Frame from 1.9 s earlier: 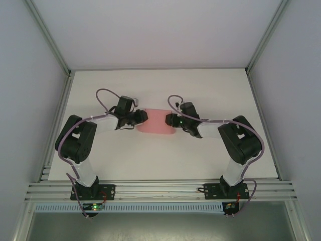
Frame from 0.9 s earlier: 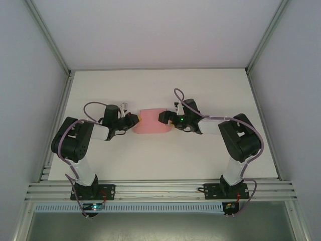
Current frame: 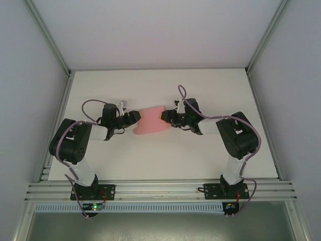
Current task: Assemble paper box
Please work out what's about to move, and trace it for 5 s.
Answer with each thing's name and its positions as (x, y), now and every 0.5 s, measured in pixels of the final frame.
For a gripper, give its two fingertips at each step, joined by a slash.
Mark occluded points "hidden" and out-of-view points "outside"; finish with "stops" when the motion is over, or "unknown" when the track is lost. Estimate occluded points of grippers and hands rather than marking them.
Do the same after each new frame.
pink paper box: (152, 120) (160, 114) (165, 111) (167, 111) (166, 112) (166, 112) (165, 114) (161, 121) (159, 126) stops
robot's left gripper: (137, 116)/(142, 114) (145, 105)/(159, 116) (152, 111)/(161, 129) (154, 108)/(160, 123) (156, 111)/(160, 119) (157, 111)/(160, 118) (158, 113)/(160, 121) (152, 118)/(153, 124) (152, 123)/(153, 129) stops
robot's right gripper: (159, 116)/(163, 119) (166, 110)/(169, 113) (174, 107)/(177, 112) (174, 109)/(176, 114) (173, 109)/(174, 115) (169, 106)/(172, 121) (186, 104)/(193, 114) (193, 114)/(207, 112) (176, 116)/(185, 110) (172, 117)/(176, 114) (174, 119)/(178, 117)

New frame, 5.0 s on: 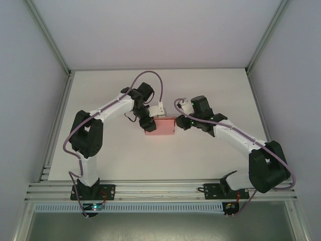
robot's left gripper: (153, 121)/(155, 129) (153, 121)/(155, 128) (153, 121)/(155, 128) (152, 120)/(154, 128) (152, 120)/(154, 127) (152, 120)/(154, 127) (151, 120)/(154, 127) (152, 116)/(157, 127) (153, 104)/(162, 118) (132, 109)/(145, 118) (134, 112)/(141, 116)
robot's right gripper: (176, 119)/(178, 118) (174, 117)/(174, 117) (172, 116)/(172, 116) (170, 113)/(171, 113) (171, 114)/(171, 114) (171, 118)/(171, 118) (170, 118)/(170, 118) (171, 119)/(171, 119) (170, 117)/(170, 117) stops

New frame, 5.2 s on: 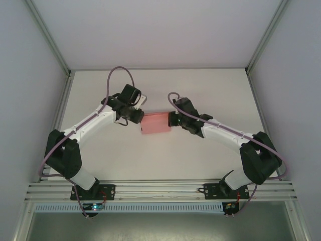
pink paper box: (155, 123) (155, 123) (154, 123) (155, 123) (155, 123) (155, 124) (157, 125) (158, 126) (160, 127) (162, 127) (163, 126)
robot's left gripper: (136, 113)/(141, 115) (138, 114)/(141, 116) (140, 114)/(140, 114) (142, 114)/(142, 114) (141, 114)/(141, 114) (141, 118)/(141, 118) (144, 120)/(144, 120) (146, 119)/(146, 119) (147, 121)/(148, 121) stops
robot's right gripper: (169, 116)/(169, 116) (169, 116)/(169, 116) (169, 117)/(169, 117) (169, 118)/(169, 118) (168, 118)/(168, 118) (168, 118)/(169, 118) (171, 119)/(171, 119) (171, 121)/(173, 121) (166, 122)/(175, 121) (169, 118)/(182, 118) (174, 115)/(185, 116)

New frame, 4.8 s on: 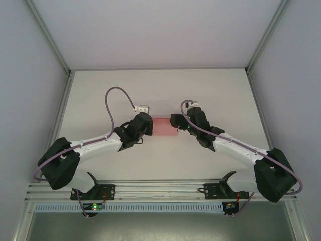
pink paper box: (162, 127) (163, 126) (164, 125) (164, 124) (165, 124) (163, 122) (160, 121) (157, 122) (157, 122) (156, 121) (157, 118)
robot's left gripper: (149, 121)/(149, 121) (149, 121)/(150, 121) (150, 120)/(151, 121) (149, 122)/(153, 123) (148, 123)/(157, 126) (150, 126)/(164, 130) (142, 120)/(158, 120) (137, 125)/(151, 120) (136, 123)/(146, 116) (142, 119)/(145, 117) (143, 114)/(144, 113)
robot's right gripper: (172, 116)/(184, 116) (175, 114)/(186, 116) (174, 114)/(182, 116) (175, 114)/(180, 116) (175, 113)/(179, 114) (174, 113)/(177, 115) (172, 114)/(174, 115) (170, 115)/(172, 116) stops

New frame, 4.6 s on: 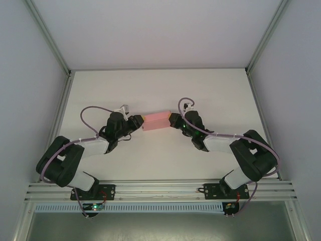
pink paper box: (156, 121) (157, 118) (158, 115) (159, 113) (160, 112) (160, 112) (162, 115) stops
robot's left gripper: (142, 118)/(144, 117) (143, 114)/(144, 113) (144, 110)/(145, 110) (145, 108)/(146, 108) (145, 107)/(148, 106) (143, 108)/(150, 106) (140, 112)/(153, 108) (139, 109)/(153, 105) (118, 109)/(135, 105) (103, 121)/(121, 115) (100, 123)/(118, 118)
robot's right gripper: (170, 116)/(170, 116) (171, 115)/(171, 115) (171, 111)/(171, 111) (171, 109)/(171, 109) (171, 107)/(174, 108) (169, 106)/(174, 108) (169, 105)/(177, 107) (166, 102)/(180, 105) (163, 110)/(171, 94) (164, 116)/(163, 98) (163, 118)/(160, 103)

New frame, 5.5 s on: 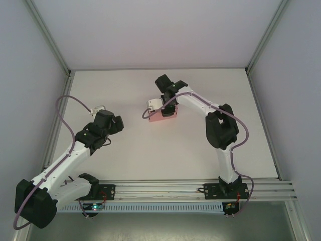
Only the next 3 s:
pink paper box: (162, 113) (161, 113) (159, 118) (159, 121) stops
robot's left gripper: (100, 124)/(117, 119) (99, 126)/(117, 120) (99, 127)/(117, 121) (100, 127)/(118, 121) (101, 127)/(118, 122) (88, 116)/(106, 111) (85, 118)/(102, 113)
robot's right gripper: (164, 113)/(163, 106) (162, 113)/(162, 107) (160, 120)/(161, 114) (157, 136)/(159, 120) (154, 133)/(161, 116) (208, 106)/(226, 105) (207, 112)/(224, 110)

